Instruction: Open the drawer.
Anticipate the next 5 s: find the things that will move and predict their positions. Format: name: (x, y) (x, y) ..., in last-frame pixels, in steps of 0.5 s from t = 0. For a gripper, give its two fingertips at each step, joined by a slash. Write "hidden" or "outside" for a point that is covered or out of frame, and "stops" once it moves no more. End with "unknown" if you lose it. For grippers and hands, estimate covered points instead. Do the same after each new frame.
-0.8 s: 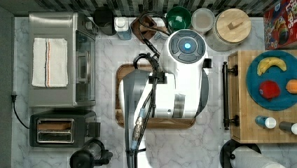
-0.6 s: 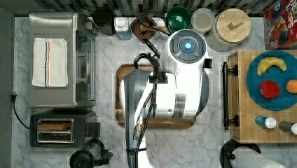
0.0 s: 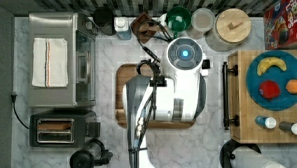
gripper: (180, 85)/(161, 70) (188, 86)/(166, 82) (206, 80)/(183, 81) (233, 85)/(210, 85) (245, 90)/(223, 87) (238, 94)/(218, 92) (225, 93)/(206, 92) (222, 93)/(203, 94) (225, 90)/(205, 87) (209, 90)/(190, 86) (185, 96)/(167, 91)

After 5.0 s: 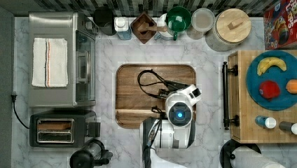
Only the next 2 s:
gripper: (185, 96)/(167, 91) (177, 99)/(160, 93) (173, 100)/(156, 92) (167, 101)/(150, 94) (164, 100)/(146, 93)

